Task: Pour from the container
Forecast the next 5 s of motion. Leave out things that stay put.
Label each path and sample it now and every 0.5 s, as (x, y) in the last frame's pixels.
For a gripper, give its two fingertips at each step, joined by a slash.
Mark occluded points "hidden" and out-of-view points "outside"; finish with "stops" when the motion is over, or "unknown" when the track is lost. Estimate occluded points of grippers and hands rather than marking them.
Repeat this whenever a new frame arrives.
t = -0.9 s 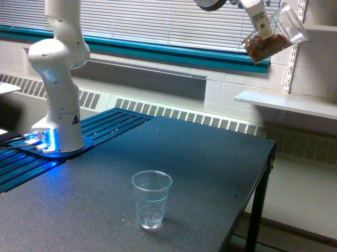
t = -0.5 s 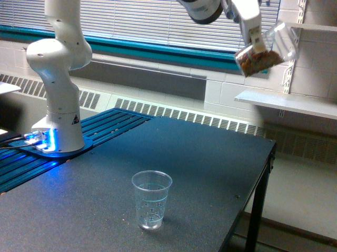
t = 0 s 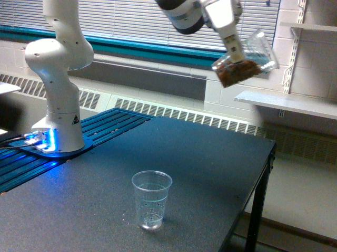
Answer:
clear plastic container: (245, 59) (199, 72) (158, 94) (139, 114) (126, 133) (119, 143) (123, 143) (122, 146) (118, 147) (122, 144) (123, 142)
brown almonds: (237, 73) (192, 84) (149, 106) (131, 124) (119, 142) (112, 151) (118, 151) (118, 152) (117, 156) (127, 164) (138, 180)
gripper: (243, 67)/(243, 68) (197, 79)/(199, 80) (154, 100)/(156, 101) (132, 123)/(133, 124) (123, 139)/(125, 139) (115, 149)/(117, 150) (122, 147)/(123, 148) (122, 149)/(123, 150) (117, 149)/(117, 150) (122, 145)/(122, 146) (123, 143)/(123, 144)

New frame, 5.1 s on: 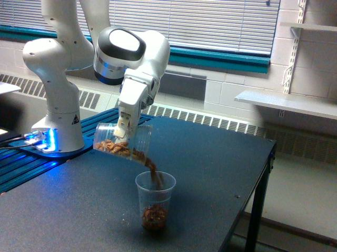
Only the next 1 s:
clear plastic container: (123, 142) (124, 139) (128, 137)
brown almonds: (140, 184) (148, 202) (155, 213)
gripper: (122, 143)/(122, 144) (122, 141)/(122, 142) (126, 137)/(126, 138)

